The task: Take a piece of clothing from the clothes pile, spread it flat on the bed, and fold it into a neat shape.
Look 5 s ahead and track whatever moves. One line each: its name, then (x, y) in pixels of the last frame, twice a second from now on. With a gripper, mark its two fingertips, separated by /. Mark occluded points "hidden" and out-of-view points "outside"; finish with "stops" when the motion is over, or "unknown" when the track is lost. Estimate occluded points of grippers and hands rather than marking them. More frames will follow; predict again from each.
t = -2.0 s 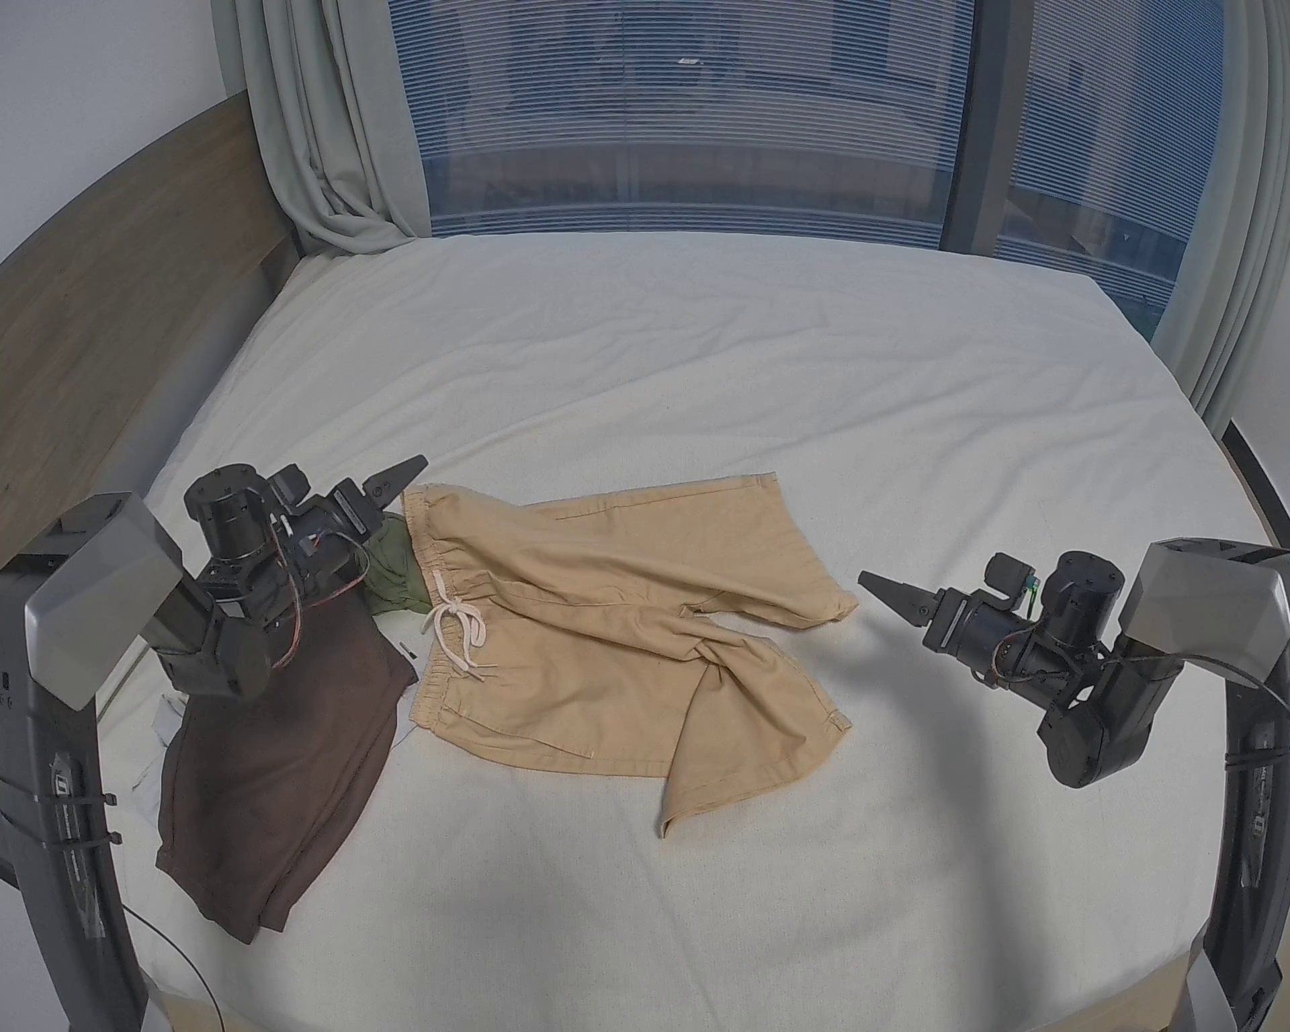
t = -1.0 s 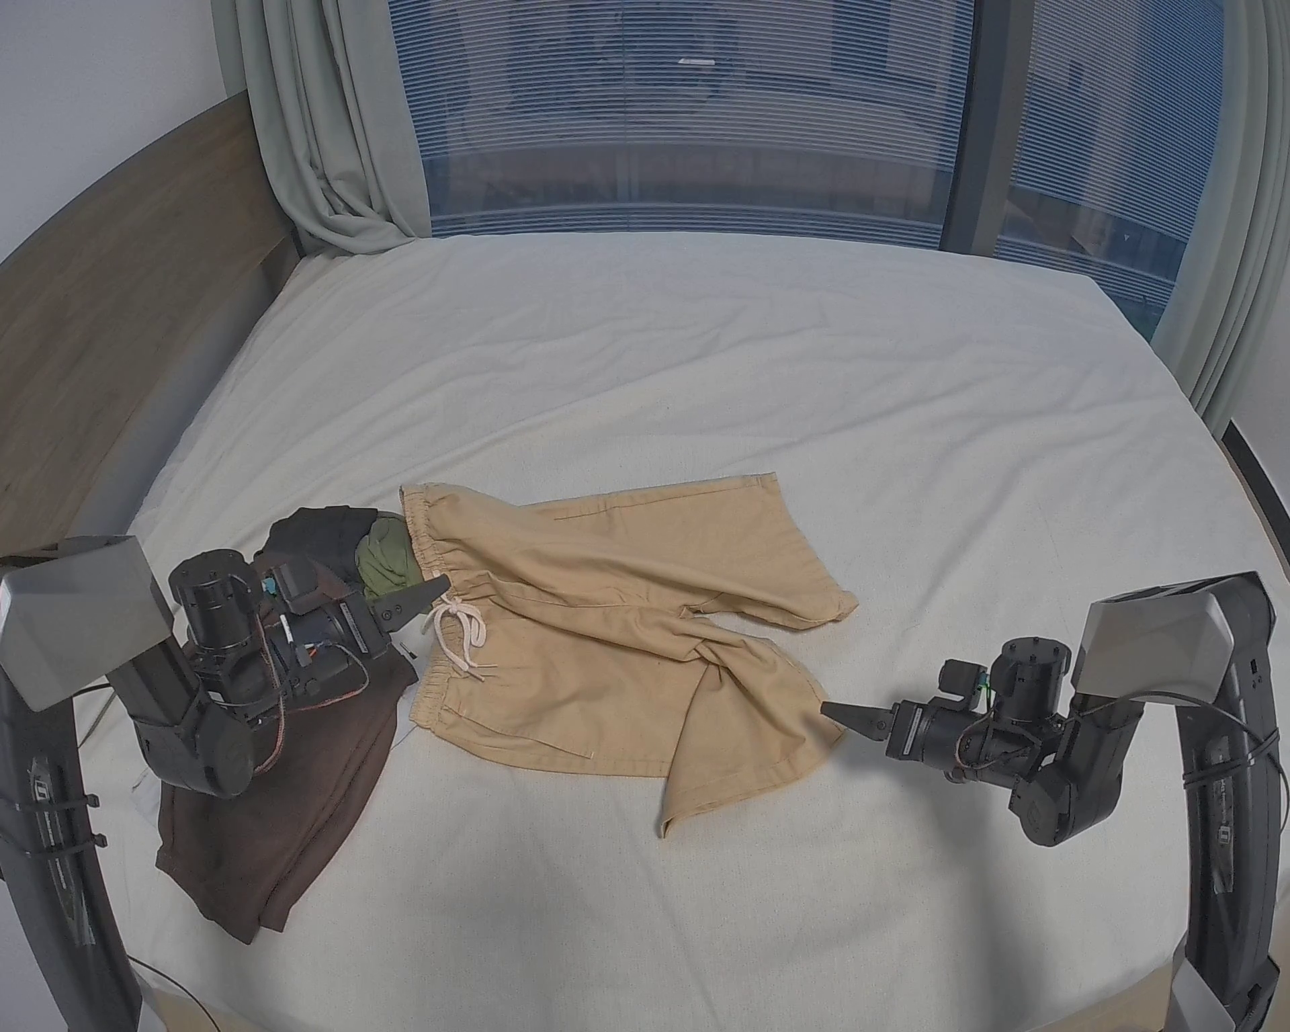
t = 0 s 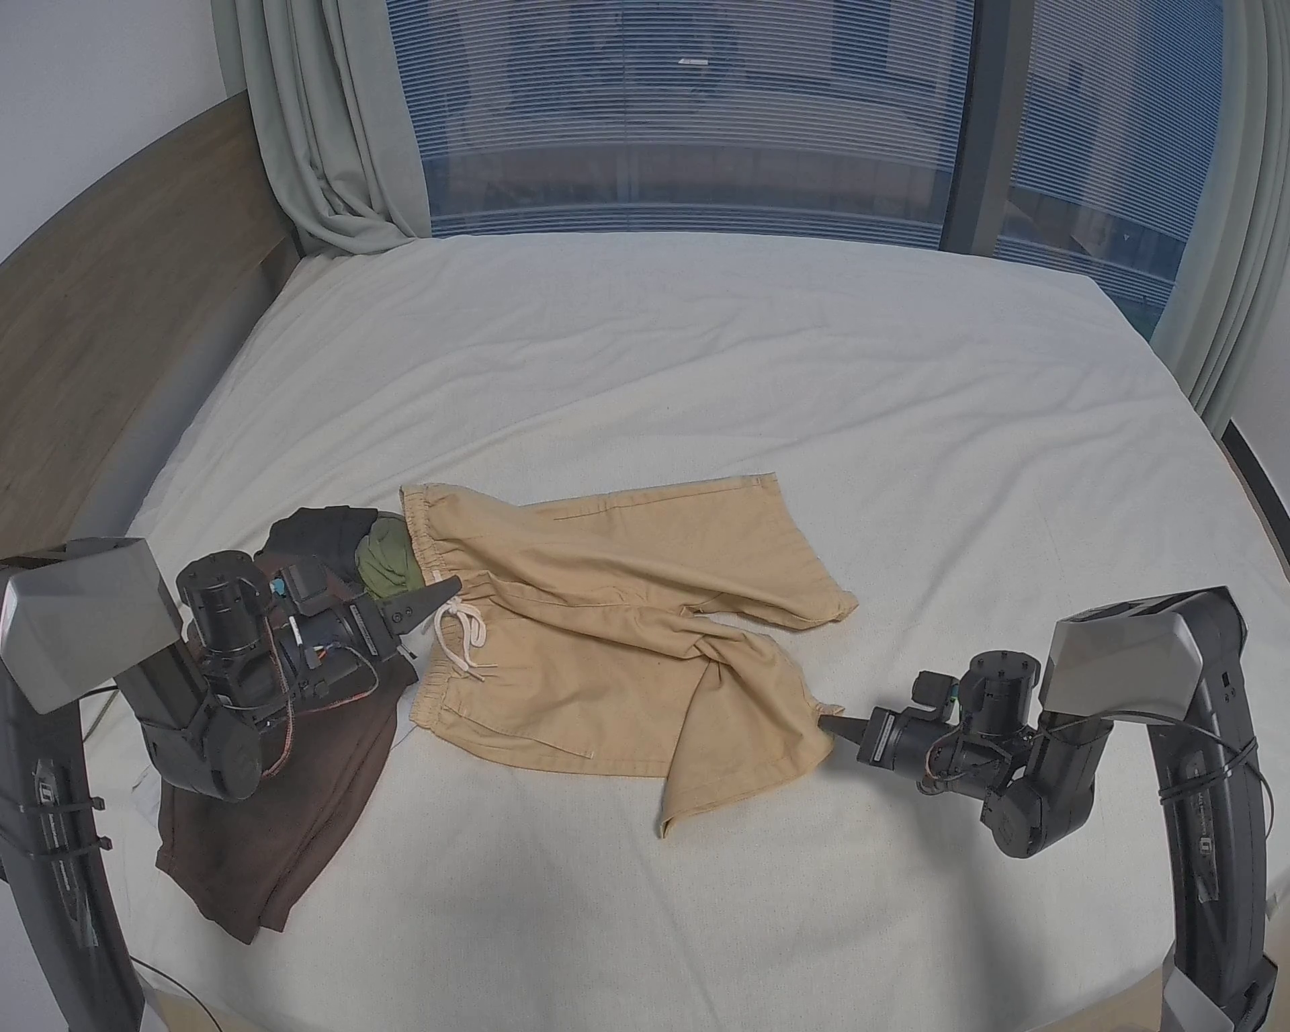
robot's left gripper: (405, 594)/(455, 582) (407, 596)/(456, 585) (408, 603)/(457, 592) (410, 624)/(457, 613) (406, 670)/(452, 655) (406, 701)/(452, 684) (414, 716)/(460, 699) (435, 708)/(439, 706) stops
robot's right gripper: (825, 712)/(827, 713) (851, 640)/(853, 641) (863, 596)/(865, 597) (845, 582)/(884, 598) (846, 552)/(893, 573) (846, 541)/(893, 561) (844, 542)/(891, 562) (835, 610)/(888, 620) (821, 721)/(880, 729) (795, 747)/(851, 777) (787, 742)/(841, 778)

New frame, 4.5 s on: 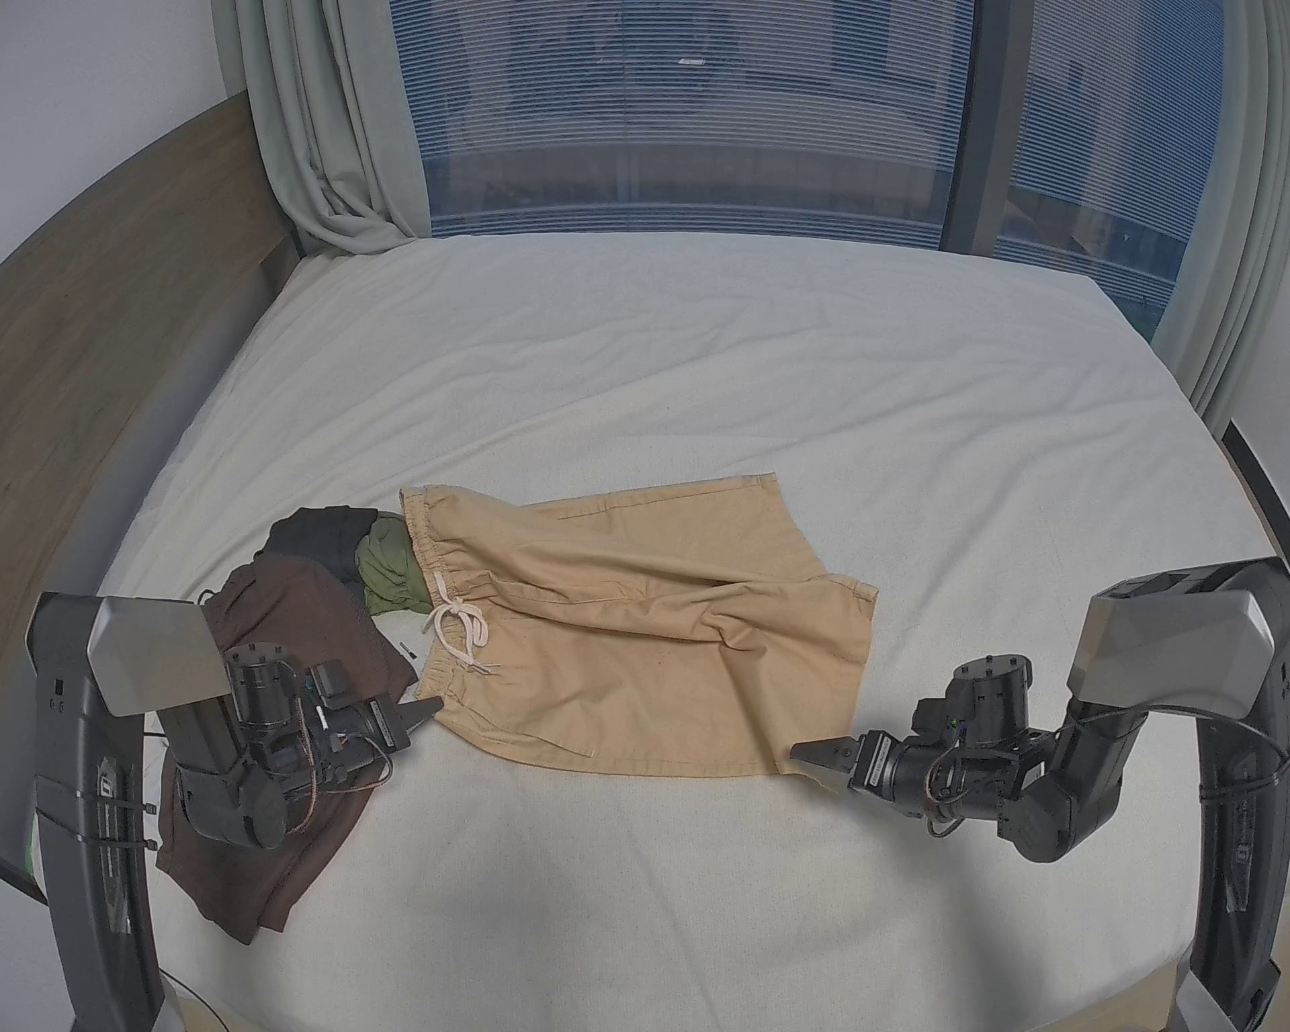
tan drawstring shorts: (637, 633) (638, 636) (640, 640) (641, 643) (635, 666) (625, 680) (625, 682) (625, 683) (625, 684) (627, 693) (629, 708)
robot's left gripper: (434, 700)/(437, 699) (433, 699)/(437, 698) (430, 697)/(433, 696) (416, 714)/(419, 713) (380, 759)/(384, 758) (363, 758)/(366, 757) (369, 765)/(372, 765) (371, 769)/(375, 769) (372, 770)/(375, 770) (372, 797)/(375, 797) (377, 835)/(380, 835)
robot's right gripper: (795, 747)/(851, 777) (787, 742)/(841, 778) (831, 757)/(836, 761) (864, 775)/(869, 777) (868, 817)/(874, 818) (846, 827)/(895, 833) (817, 820)/(883, 832) (810, 839)/(873, 849) (845, 851)/(848, 852) (866, 863)/(869, 863) (876, 876)/(879, 876)

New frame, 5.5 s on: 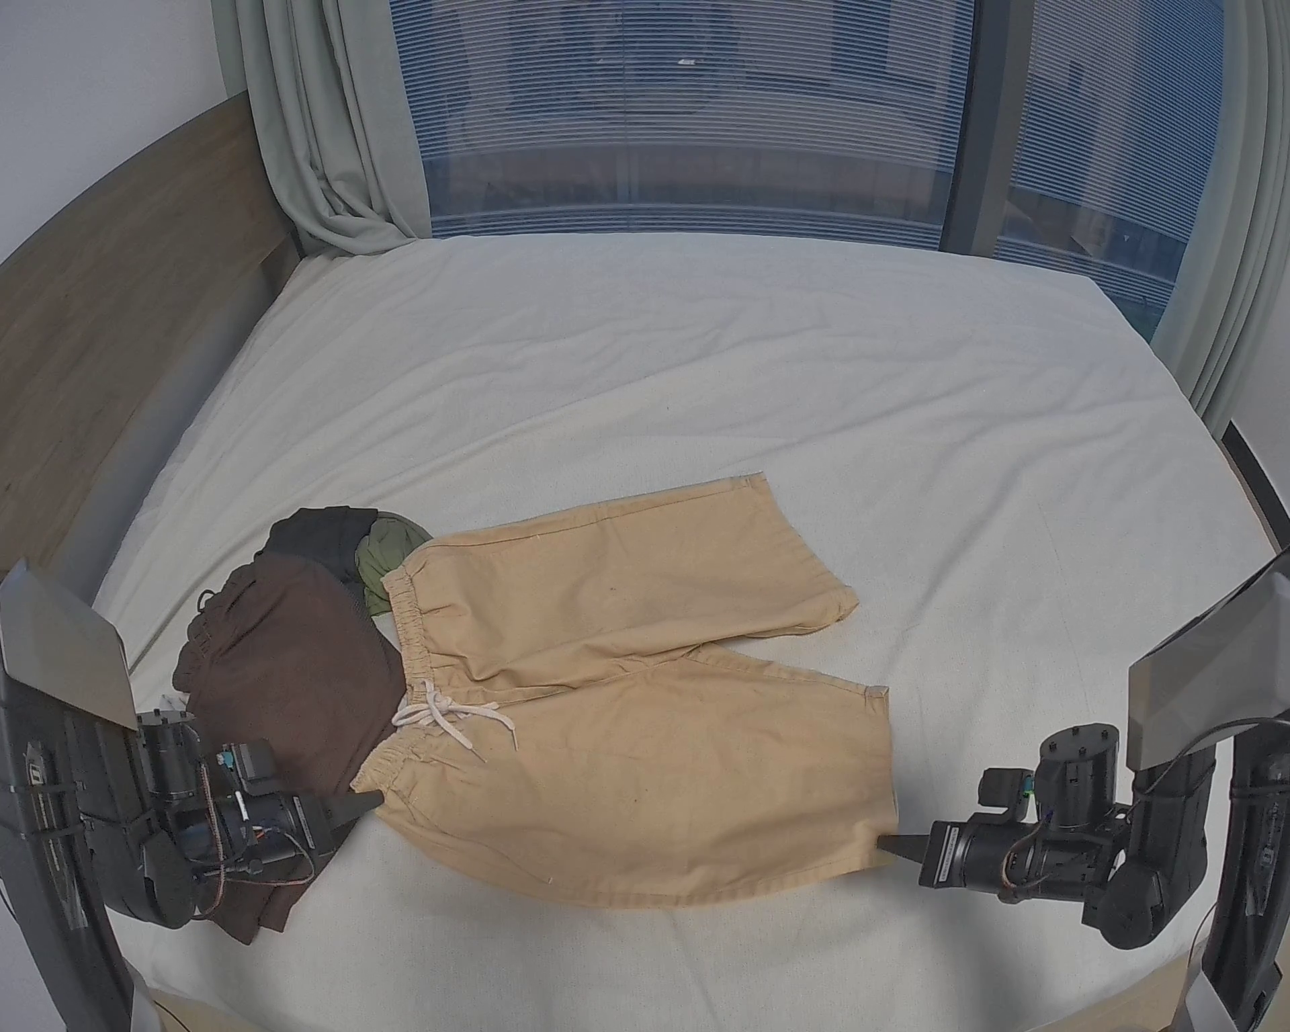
tan drawstring shorts: (627, 703) (618, 672) (616, 650) (624, 632) (631, 614) (634, 598) (633, 590) (632, 585) (629, 580) (622, 592) (619, 597)
robot's left gripper: (375, 793)/(378, 793) (374, 747)/(377, 747) (373, 723)/(377, 723) (370, 689)/(373, 688) (368, 649)/(371, 648) (366, 642)/(369, 640) (366, 618)/(369, 615) (372, 598)/(376, 596) (376, 588)/(379, 585) (358, 589)/(399, 556) (354, 566)/(395, 529)
robot's right gripper: (883, 833)/(886, 833) (887, 740)/(890, 741) (879, 684)/(882, 685) (874, 628)/(877, 629) (861, 551)/(863, 553) (858, 487)/(861, 489) (837, 446)/(839, 448) (817, 452)/(820, 454) (804, 452)/(807, 454) (782, 417)/(832, 453) (801, 469)/(854, 506)

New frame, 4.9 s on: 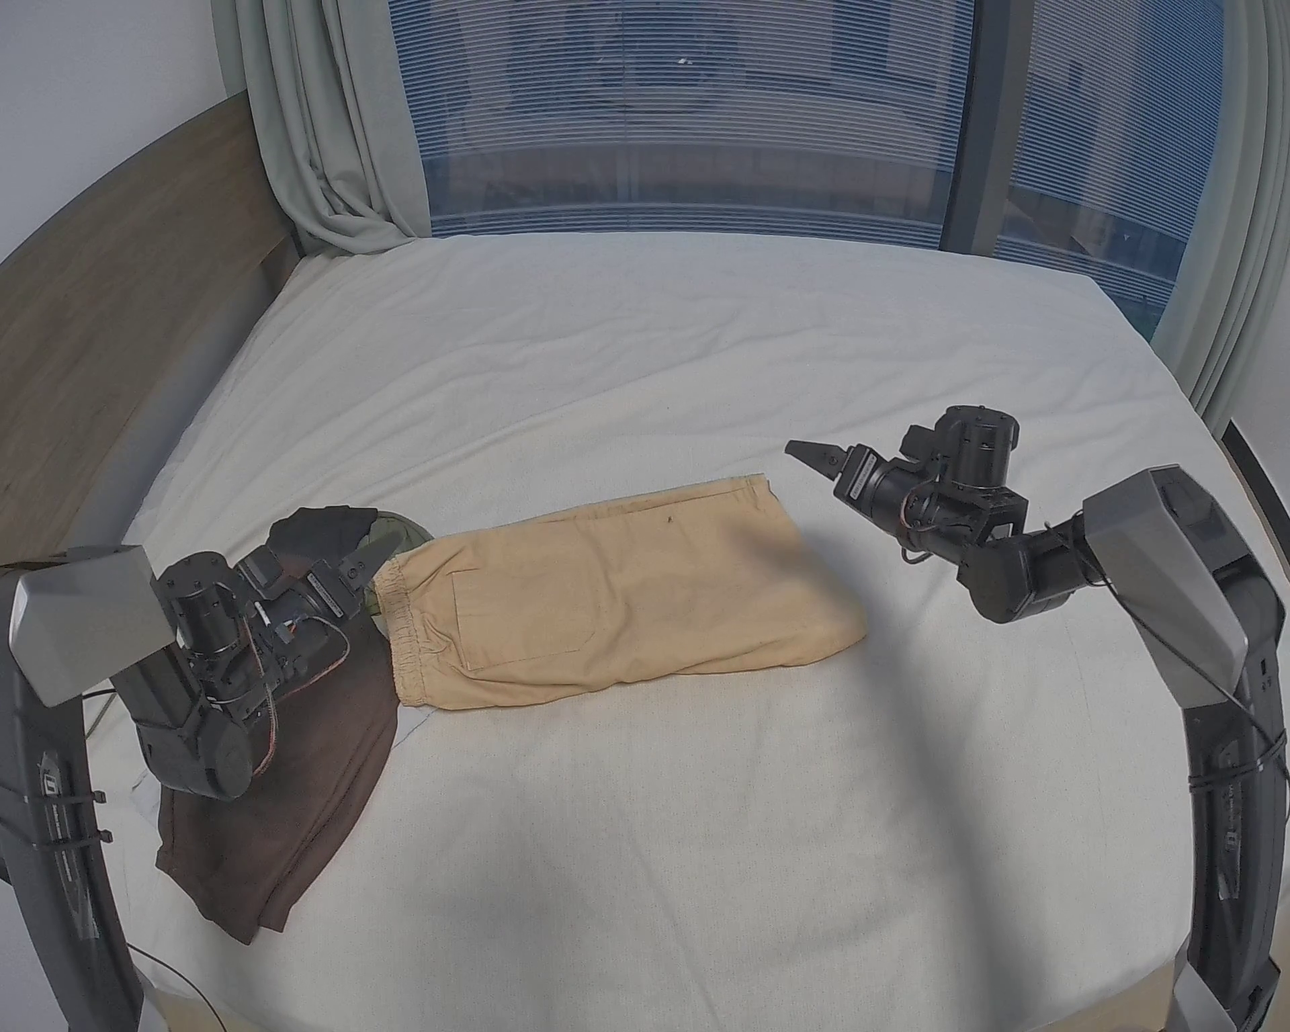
tan drawstring shorts: (619, 597) (619, 597) (619, 597) (619, 597) (619, 597) (619, 597) (619, 597) (622, 599) (634, 606) (665, 641) (690, 667)
robot's left gripper: (354, 571)/(395, 535) (357, 566)/(398, 530) (358, 576)/(404, 547) (357, 587)/(407, 565) (356, 588)/(406, 566) (356, 588)/(406, 566) (356, 588)/(406, 566) (357, 590)/(407, 568) (360, 596)/(409, 573) (365, 602)/(414, 580) (377, 619)/(425, 599)
robot's right gripper: (794, 448)/(847, 485) (824, 502)/(874, 533) (804, 571)/(854, 594) (790, 618)/(841, 640) (774, 642)/(825, 663) (744, 618)/(794, 647) (716, 610)/(766, 641) (741, 629)/(745, 632) (763, 645)/(768, 647) (801, 699)/(806, 701) (837, 747)/(842, 748)

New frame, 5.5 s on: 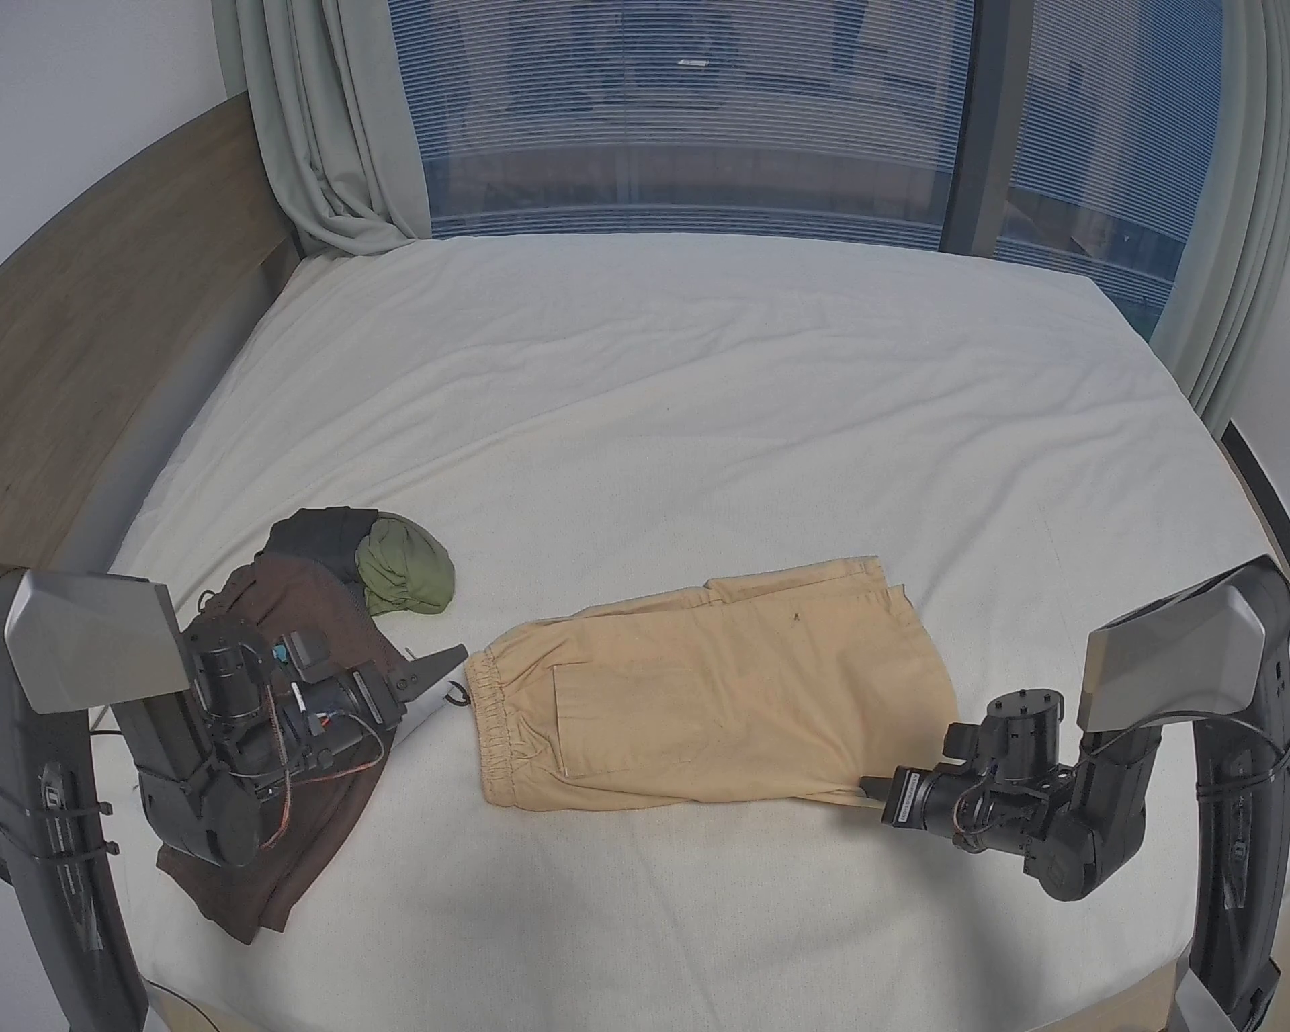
tan drawstring shorts: (716, 695) (718, 697) (718, 697) (718, 697) (718, 697) (718, 697) (718, 697) (718, 697) (718, 697) (714, 699) (692, 709)
robot's left gripper: (413, 669)/(463, 653) (446, 718)/(498, 705) (464, 740)/(516, 729) (465, 742)/(517, 731) (468, 742)/(520, 732) (472, 745)/(525, 735) (487, 741)/(541, 732) (508, 726)/(564, 719) (532, 725)/(538, 723) (532, 722)/(538, 720) (503, 733)/(509, 730)
robot's right gripper: (866, 779)/(871, 779) (836, 770)/(893, 776) (836, 824)/(905, 819) (806, 873)/(878, 848) (792, 817)/(861, 791) (816, 708)/(875, 703) (832, 687)/(889, 685) (832, 687)/(889, 684) (833, 685)/(889, 682) (831, 688)/(888, 685) (828, 696)/(885, 693)

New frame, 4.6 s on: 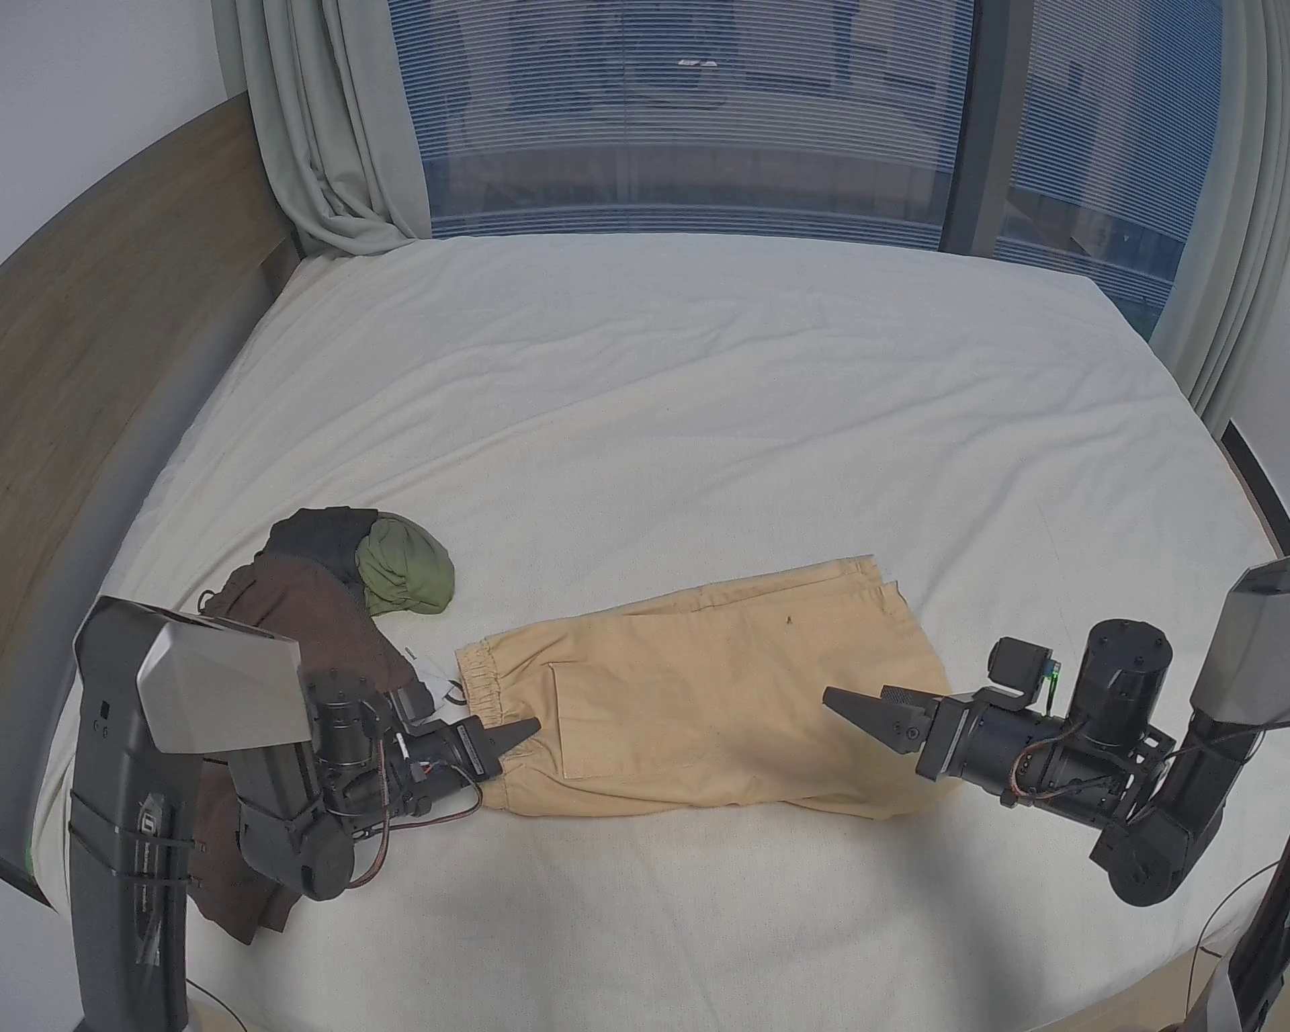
tan drawstring shorts: (713, 699) (687, 711) (662, 719) (643, 725) (633, 728) (623, 732) (662, 728) (690, 721) (701, 719) (713, 718) (732, 718)
robot's left gripper: (528, 725)/(535, 722) (494, 732)/(500, 729) (466, 731)/(471, 728) (440, 733)/(445, 729) (407, 741)/(412, 737) (422, 724)/(427, 721) (514, 674)/(520, 671) (576, 644)/(582, 642) (613, 631)/(619, 628) (656, 622)/(662, 619) (724, 637)/(731, 634)
robot's right gripper: (831, 689)/(888, 686) (827, 699)/(884, 696) (824, 705)/(882, 700) (824, 705)/(882, 701) (822, 708)/(879, 704) (823, 707)/(880, 703) (826, 701)/(883, 698) (845, 674)/(901, 676) (857, 662)/(911, 666) (864, 654)/(918, 661) (872, 645)/(925, 653)

